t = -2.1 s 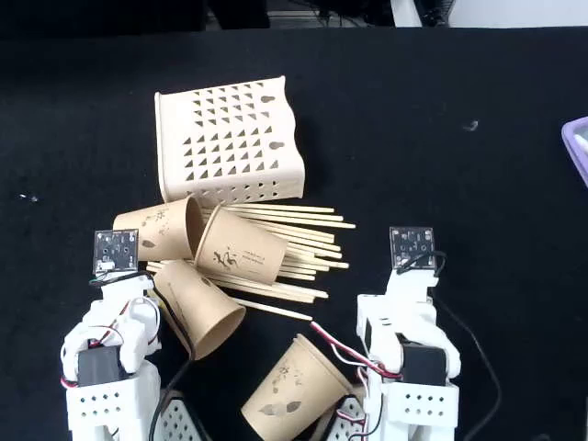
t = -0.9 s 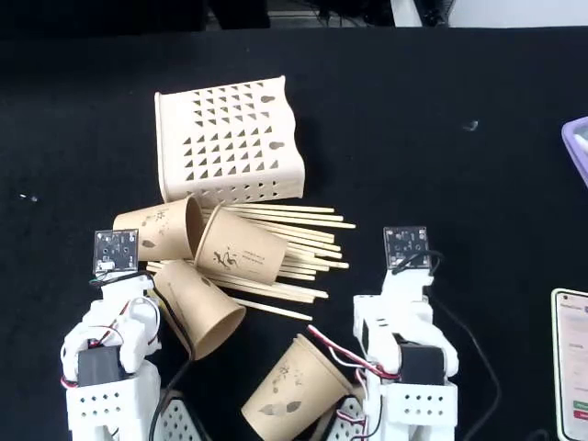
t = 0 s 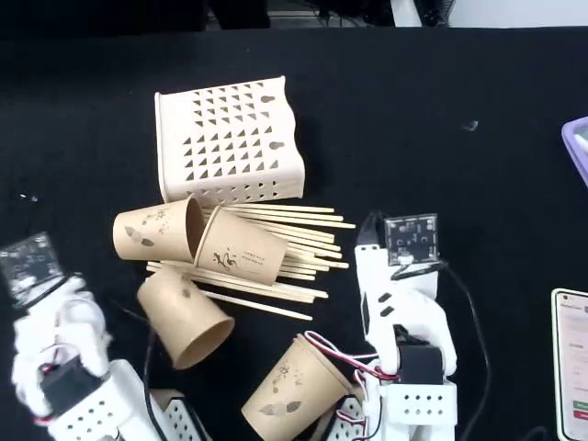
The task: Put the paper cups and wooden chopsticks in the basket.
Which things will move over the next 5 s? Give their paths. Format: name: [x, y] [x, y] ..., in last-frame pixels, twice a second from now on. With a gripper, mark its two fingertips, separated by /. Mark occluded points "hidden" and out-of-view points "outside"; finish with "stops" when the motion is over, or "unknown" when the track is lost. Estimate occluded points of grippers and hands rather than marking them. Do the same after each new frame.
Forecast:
beige perforated plastic basket: [229, 141] [229, 141] [229, 141] [227, 140] [192, 132] [136, 120] [130, 112] [156, 106] [182, 100] [176, 106] [174, 116]
brown paper cup: [184, 317] [166, 330] [174, 326] stops
left gripper: [70, 314]/[78, 311] [31, 270]/[43, 264] [64, 204]/[81, 198] [105, 163]/[137, 162] [89, 151]/[125, 148] [35, 158]/[67, 151] [42, 152]/[70, 145] [90, 137]/[113, 133] [137, 122]/[157, 122] [134, 120]/[151, 118] [125, 121]/[140, 117]
right gripper: [374, 213]/[381, 212] [383, 173]/[406, 169] [356, 144]/[390, 140] [341, 169]/[373, 165] [334, 179]/[366, 175] stops

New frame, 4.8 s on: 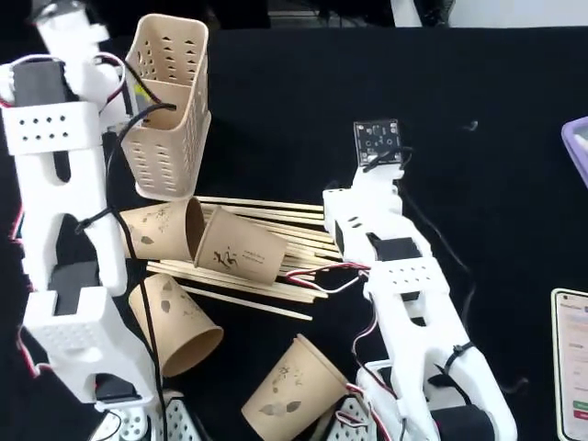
beige perforated plastic basket: [168, 110] [183, 125] [198, 141] stops
brown paper cup: [175, 325] [175, 325] [175, 325] [175, 325] [175, 325] [175, 325] [175, 325] [174, 324] [175, 331] [236, 243] [184, 88]
brown paper cup: [296, 390] [296, 390] [296, 390] [296, 390] [294, 390] [284, 395] [282, 402] stops
left gripper: [124, 121]/[140, 118] [128, 119]/[141, 117] [131, 118]/[143, 116] [124, 116]/[140, 113] [82, 101]/[111, 93] [3, 141]/[23, 130] [17, 201]/[36, 191] [35, 244]/[51, 235] [55, 261]/[67, 253] [66, 268]/[76, 262] [79, 272]/[88, 266]
right gripper: [334, 182]/[366, 176] [334, 182]/[366, 176] [334, 182]/[366, 176] [335, 181]/[366, 175] [327, 194]/[356, 185] [272, 276]/[293, 249] [233, 325]/[245, 292] [204, 347]/[213, 313] [202, 329]/[209, 318] [259, 206]/[272, 195] [211, 55]/[223, 46]

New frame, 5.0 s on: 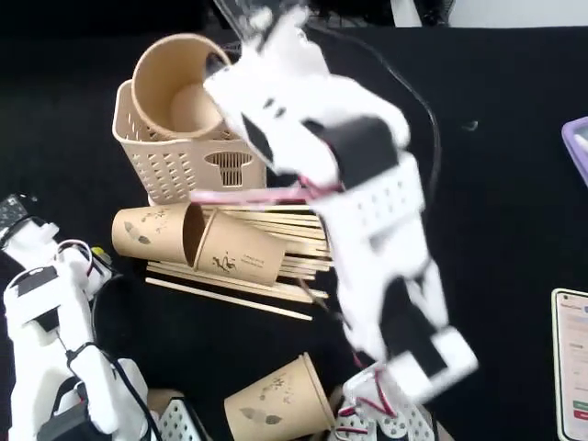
brown paper cup: [184, 88] [216, 95] [226, 122] stops
brown paper cup: [238, 249] [238, 249] [238, 249] [238, 249] [237, 247] [233, 245] [225, 244] [221, 243] [246, 264] [275, 284] [295, 293]
brown paper cup: [160, 233] [160, 233] [160, 233] [160, 233] [158, 232] [155, 229] [150, 228] [149, 229] [147, 240] [146, 247] [146, 246]
right gripper: [211, 55]/[223, 46] [235, 70]/[248, 61] [253, 69]/[278, 61] [259, 162]/[288, 145] [222, 211]/[247, 192] [196, 240]/[219, 220] [188, 237]/[210, 219] [186, 235]/[201, 223] [209, 251]/[219, 244] [237, 269]/[246, 262] [261, 284]/[268, 278]

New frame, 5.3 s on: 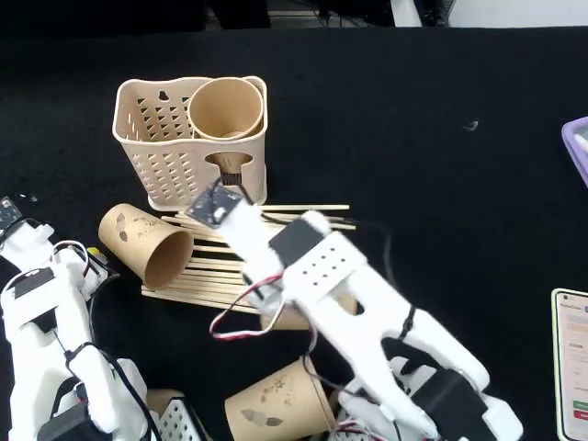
brown paper cup: [308, 298] [325, 291] [335, 206] [306, 161] [267, 132] [228, 102] [222, 104] [225, 113] stops
right gripper: [277, 298]/[284, 290] [334, 279]/[343, 272] [367, 184]/[377, 177] [342, 142]/[353, 135] [305, 118]/[315, 111] [267, 93]/[277, 87] [243, 154]/[260, 139] [222, 237]/[248, 211] [193, 260]/[216, 221] [168, 259]/[188, 207] [161, 254]/[173, 224]

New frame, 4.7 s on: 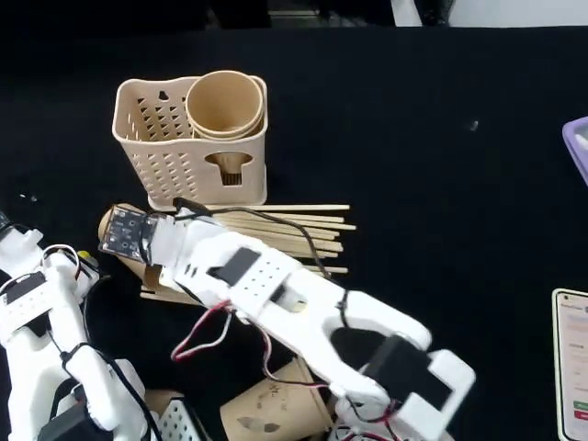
brown paper cup: [146, 247] [152, 263] [205, 251] [214, 88] [209, 64] [221, 71] [220, 66] [223, 103] [223, 110] stops
right gripper: [158, 259]/[176, 202] [164, 250]/[171, 239] [228, 220]/[238, 211] [248, 61]/[261, 53] [238, 37]/[249, 32] [248, 53]/[258, 48] [250, 48]/[261, 43] [256, 45]/[279, 41] [263, 72]/[290, 62] [300, 276]/[316, 252] [295, 365]/[301, 333]

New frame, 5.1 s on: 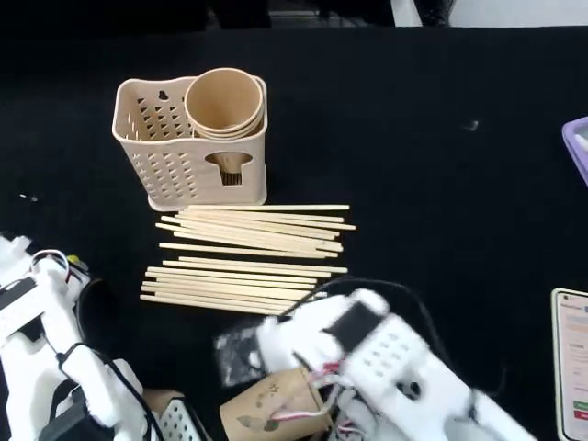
brown paper cup: [277, 405] [268, 415] [254, 415] [281, 325] [296, 226] [249, 83] [222, 81] [222, 102] stops
right gripper: [292, 377]/[296, 345] [280, 409]/[276, 372] [267, 394]/[268, 377] [298, 315]/[304, 305] [322, 205]/[333, 198] [286, 60]/[298, 54] [252, 61]/[262, 55] [261, 51]/[285, 46] [260, 200]/[284, 181] [250, 273]/[270, 250] [235, 297]/[248, 275]

